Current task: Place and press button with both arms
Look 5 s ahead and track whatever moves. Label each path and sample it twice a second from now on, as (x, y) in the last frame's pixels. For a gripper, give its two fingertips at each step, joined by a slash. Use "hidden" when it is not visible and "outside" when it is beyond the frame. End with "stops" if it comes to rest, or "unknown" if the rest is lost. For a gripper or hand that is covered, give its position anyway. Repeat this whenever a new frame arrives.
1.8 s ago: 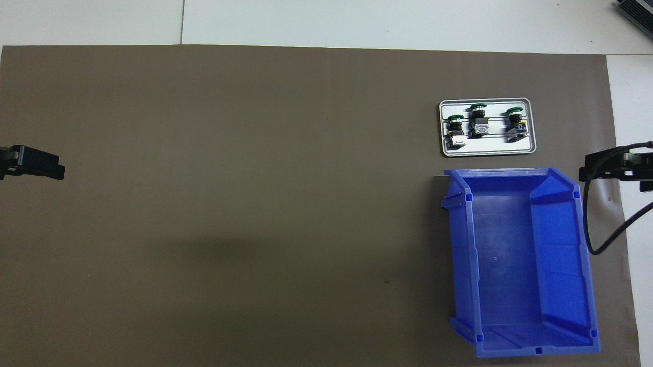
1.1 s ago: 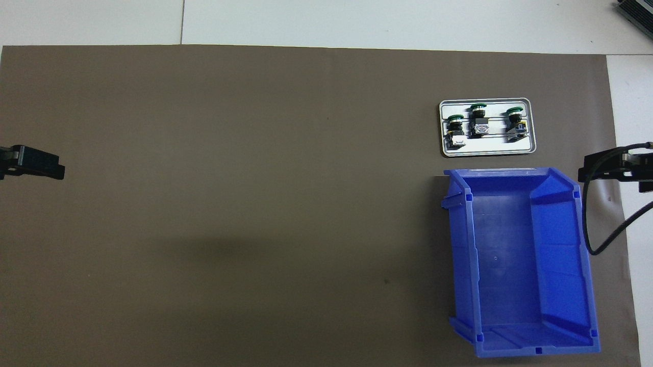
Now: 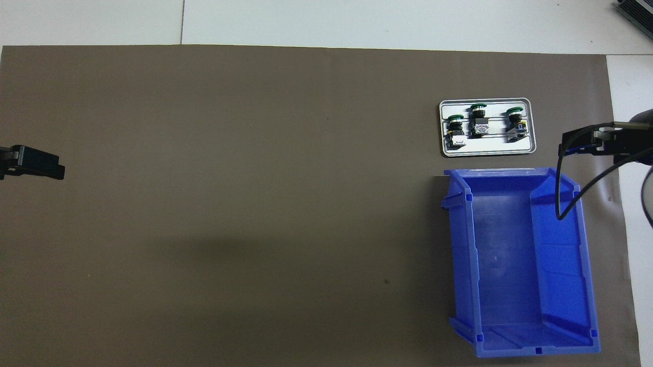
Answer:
green push button: (479, 119) (479, 119) (479, 119) (479, 119) (479, 119) (484, 106) (490, 94) hidden hidden hidden hidden
robot's right gripper: (611, 155)/(560, 149) (552, 120)/(510, 116) (509, 115)/(473, 114) (501, 121)/(467, 122) (499, 125)/(466, 126) (488, 125)/(473, 125) (497, 104)/(481, 104) (472, 93)/(455, 88) (393, 113)/(382, 99) (336, 159)/(333, 141) (309, 188)/(310, 172)

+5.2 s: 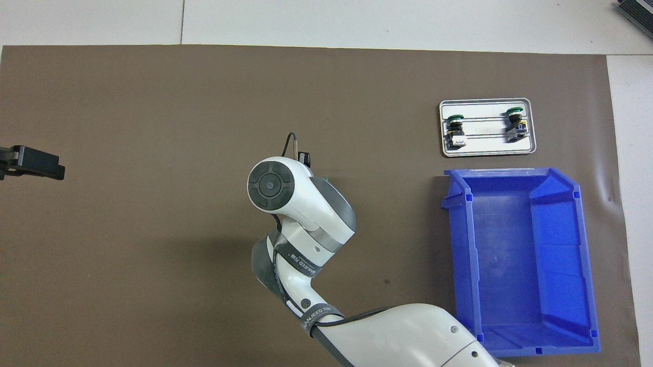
robot's left gripper: (56, 172)/outside (56, 172)/outside (56, 172)/outside (57, 173)/outside (68, 175)/(12, 173) (143, 190)/(96, 168) (217, 218)/(188, 181) (272, 212)/(255, 173) (313, 205)/(299, 168) (325, 207)/(315, 171) (325, 202)/(315, 167)
robot's right gripper: (305, 191)/(307, 175) (303, 201)/(305, 186) (296, 207)/(298, 177) (338, 172)/(333, 128) (423, 147)/(403, 103) (524, 138)/(486, 102) (604, 161)/(549, 141) (634, 179)/(574, 167) (634, 187)/(573, 175) stops

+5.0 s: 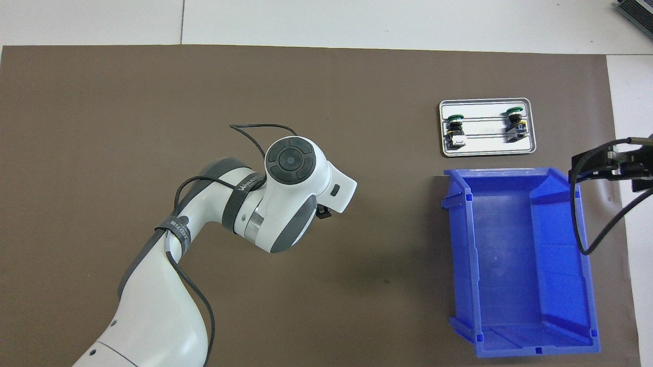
green push button: hidden hidden hidden hidden (280, 177) (257, 164) (236, 161) (233, 175) (235, 190) (232, 195) (231, 198)
robot's left gripper: (325, 202)/(315, 168) (326, 205)/(316, 172) (325, 204)/(317, 174) (320, 185)/(317, 170) (304, 176)/(297, 162) (264, 162)/(256, 149) (239, 158)/(232, 145) (237, 174)/(228, 161) (237, 189)/(229, 176) (235, 196)/(226, 182) (229, 196)/(213, 175)

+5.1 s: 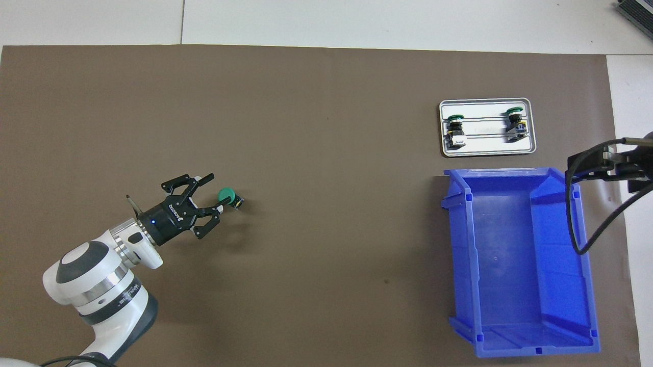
robot's left gripper: (228, 195)/(212, 174) (230, 193)/(213, 175) (226, 189)/(210, 174) (205, 185)/(190, 170) (181, 184)/(166, 167) (163, 185)/(135, 165) (168, 183)/(132, 178) (183, 188)/(166, 185) (218, 188)/(218, 188) (229, 192)/(229, 192) (229, 192)/(229, 192)

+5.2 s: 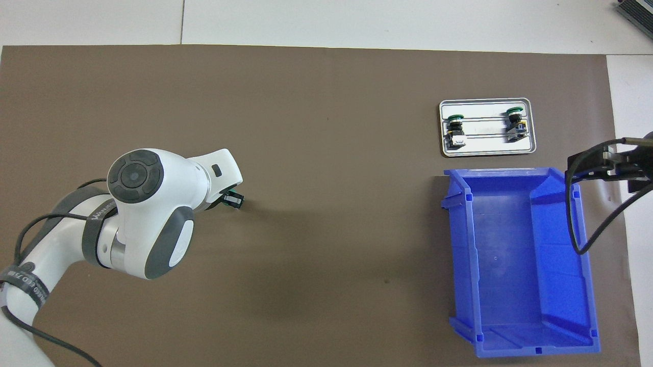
robot's left gripper: (226, 193)/(226, 193) (194, 195)/(186, 193) (125, 182)/(81, 176) (68, 161)/(12, 155) (70, 168)/(13, 163) (59, 160)/(1, 155) (60, 163)/(1, 158) stops
robot's right gripper: (629, 186)/(569, 179) (627, 186)/(567, 179) (606, 172)/(548, 166) (455, 158)/(405, 148) (317, 191)/(274, 177) (271, 198)/(230, 189) (256, 189)/(217, 184) (256, 193)/(219, 190) (247, 196)/(223, 195) (241, 197)/(226, 196) (262, 175)/(246, 173)

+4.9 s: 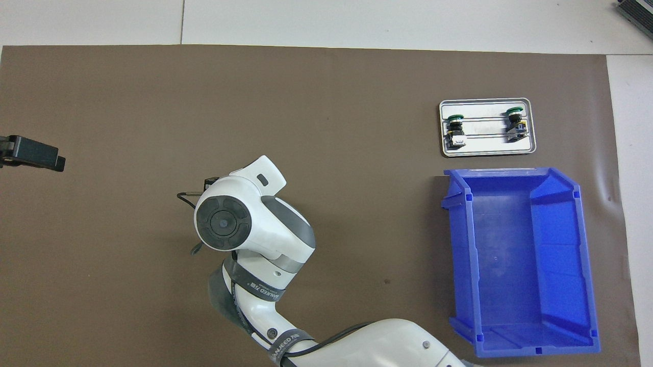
green push button: hidden hidden (517, 190) (512, 203) (504, 218) stops
robot's right gripper: (252, 185)/(237, 183) (347, 143)/(329, 139) (500, 157)/(483, 156) (523, 204)/(508, 205) (509, 215)/(495, 216) (516, 216)/(486, 217) (540, 190)/(500, 187) (598, 175)/(547, 169) (645, 190)/(587, 182) (642, 179)/(585, 170) (641, 177)/(585, 168)

